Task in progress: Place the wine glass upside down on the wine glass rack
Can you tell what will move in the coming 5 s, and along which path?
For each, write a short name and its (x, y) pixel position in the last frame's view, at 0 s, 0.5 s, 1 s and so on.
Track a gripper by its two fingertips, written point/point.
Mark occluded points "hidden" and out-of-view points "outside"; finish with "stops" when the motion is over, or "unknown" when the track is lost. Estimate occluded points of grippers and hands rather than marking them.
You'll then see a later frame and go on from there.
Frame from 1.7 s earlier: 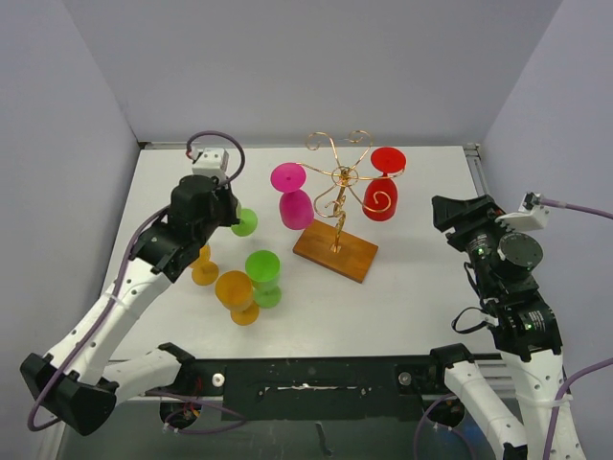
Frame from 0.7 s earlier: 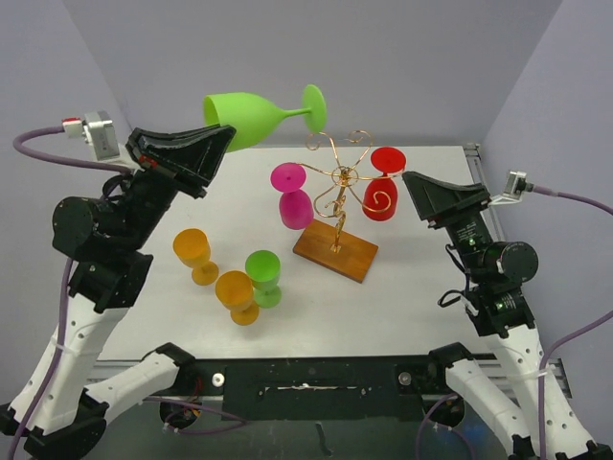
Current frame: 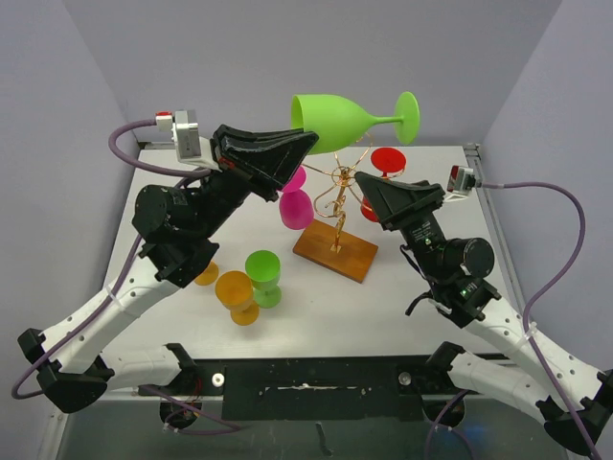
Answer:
green wine glass: (349, 122) (355, 126) (361, 131) (368, 136) (373, 145) (379, 154) (387, 189) (384, 224) (373, 240) (367, 241) (361, 239)
robot's left gripper: (313, 130)/(313, 130) (328, 136)/(328, 136) (333, 144)/(333, 144) (338, 153)/(338, 153) (336, 161)/(336, 161) (320, 159)/(327, 174) (307, 180)/(317, 194) (320, 191)/(328, 201) (341, 200)/(348, 205) (345, 204)/(350, 207) (346, 207)/(348, 208)
robot's right gripper: (359, 172)/(358, 171) (379, 146)/(373, 148) (391, 132)/(382, 134) (401, 124)/(393, 126) (397, 121)/(395, 122) (406, 128)/(406, 128) (407, 157)/(409, 157) (385, 201)/(388, 200) (367, 222)/(370, 220) (359, 227)/(361, 224) (353, 227)/(355, 224)

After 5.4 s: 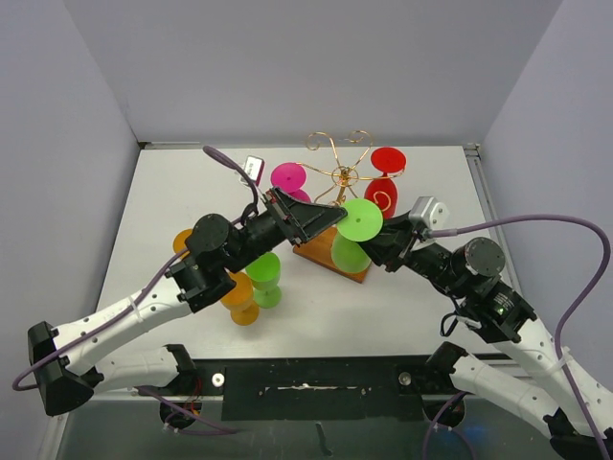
green wine glass: (355, 237) (353, 229) (353, 217) (347, 217) (339, 214) (331, 212) (323, 210) (320, 216) (320, 221) (324, 225) (327, 228)
robot's left gripper: (345, 209)/(345, 209) (339, 206)/(339, 206) (333, 187)/(333, 187) (334, 186)/(334, 186) (334, 182)/(334, 182) (321, 177)/(321, 177) (311, 181)/(311, 181) (306, 190)/(306, 190) (307, 199)/(307, 199) (318, 202)/(318, 202) (321, 199)/(322, 198)
robot's right gripper: (347, 227)/(349, 224) (344, 236)/(354, 220) (359, 259)/(373, 230) (370, 267)/(384, 233) (370, 266)/(385, 231) (371, 263)/(387, 227) (368, 260)/(385, 225) (369, 260)/(385, 224) (369, 258)/(386, 222) stops

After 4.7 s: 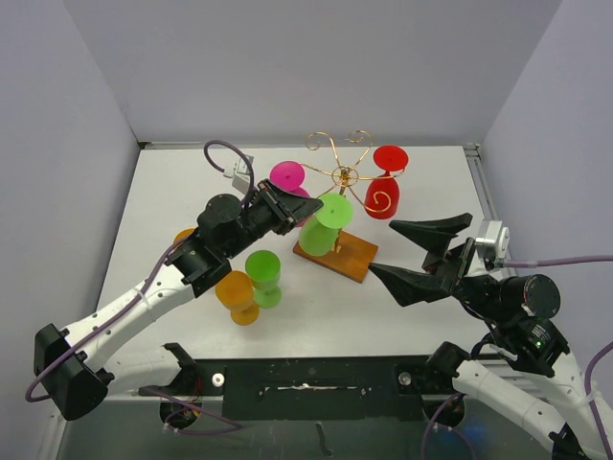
green wine glass: (263, 276) (263, 276) (263, 276) (263, 276) (263, 276) (263, 276) (264, 273) (245, 247) (200, 199) (203, 155) (241, 124)
robot's left gripper: (319, 201)/(320, 201) (319, 198)/(323, 196) (313, 194)/(323, 193) (280, 194)/(296, 196) (267, 259)/(282, 265) (273, 270)/(282, 273) (280, 272)/(280, 272) (266, 248)/(266, 248) (207, 199)/(207, 199) (191, 156)/(191, 156) (236, 136)/(236, 136)
robot's right gripper: (368, 257)/(386, 221) (366, 255)/(384, 220) (364, 252)/(384, 219) (360, 229)/(383, 209) (374, 221)/(400, 213) (380, 222)/(406, 215) (383, 221)/(409, 216) (384, 218)/(410, 213) (371, 205)/(396, 201) (361, 180)/(383, 178) (326, 154)/(336, 152)

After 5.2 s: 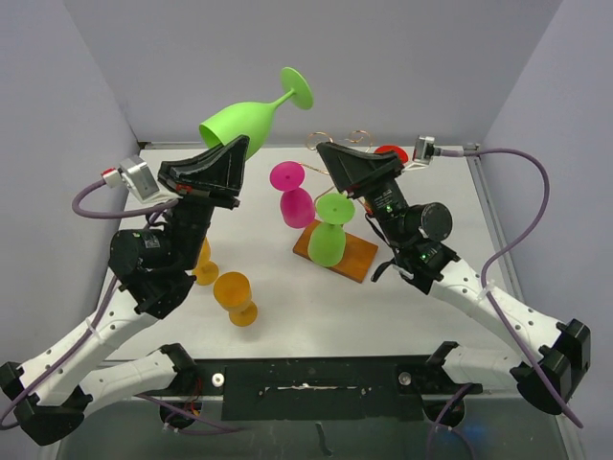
green wine glass: (251, 120) (272, 121) (271, 122) (278, 127) (290, 135) (335, 167) (383, 201) (401, 228) (404, 232) (399, 230) (400, 228)
robot's left gripper: (244, 134)/(244, 134) (259, 139)/(259, 139) (258, 142)/(258, 142) (265, 148)/(265, 148) (272, 148)/(279, 155) (279, 164)/(289, 169) (313, 170)/(321, 176) (349, 181)/(356, 184) (382, 193)/(391, 193) (391, 201)/(394, 200) (393, 205)/(393, 205)
robot's right gripper: (321, 143)/(326, 143) (303, 112)/(301, 116) (304, 109)/(300, 111) (304, 109)/(303, 109) (316, 112)/(316, 112) (384, 136)/(385, 136) (389, 180)/(392, 178) (403, 210)/(406, 208) (399, 220)/(402, 218) (395, 218)/(397, 216) (394, 219)/(396, 217)

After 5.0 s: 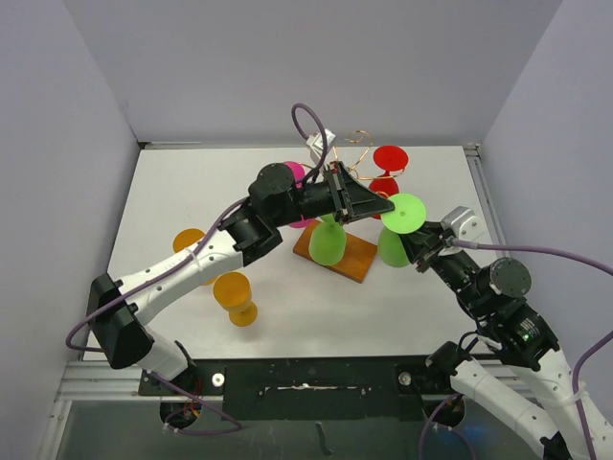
green wine glass: (399, 229) (406, 220) (404, 214) (401, 207) (398, 202) (388, 199) (380, 195) (370, 200) (368, 208) (373, 216) (378, 210)
robot's left gripper: (393, 205)/(393, 205) (397, 195)/(397, 195) (412, 192)/(412, 192) (404, 180)/(404, 180) (396, 174)/(396, 174) (387, 173)/(387, 173) (377, 167)/(377, 167) (366, 173)/(366, 173) (363, 179)/(363, 179) (369, 188)/(369, 188) (376, 184)/(376, 184)
robot's right gripper: (394, 219)/(397, 217) (392, 231)/(418, 214) (415, 240)/(447, 220) (414, 236)/(448, 216) (416, 234)/(450, 214) (417, 233)/(451, 214) (417, 232)/(451, 213) (416, 231)/(450, 213) (419, 233)/(453, 214) (425, 234)/(459, 215) (428, 235)/(463, 217)

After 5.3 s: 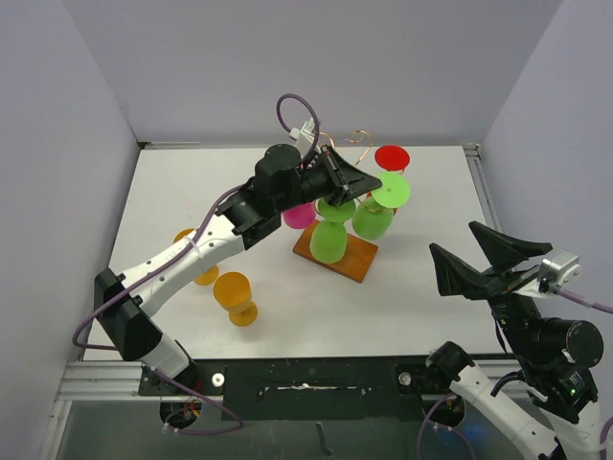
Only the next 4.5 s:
green wine glass: (380, 206) (370, 208) (370, 214) stops
robot's left gripper: (379, 181)/(379, 181) (371, 179)/(371, 179) (366, 177)/(367, 177) (361, 170)/(365, 168) (283, 150)/(292, 149) (171, 218)/(180, 214) (131, 231)/(140, 225) (99, 226)/(108, 219) stops
robot's right gripper: (432, 237)/(467, 218) (432, 237)/(466, 219) (433, 237)/(467, 219) (432, 237)/(466, 219) (395, 216)/(427, 199) (315, 211)/(338, 192) (240, 248)/(259, 227) (225, 293)/(236, 275) (219, 295)/(228, 281) (216, 313)/(220, 303)

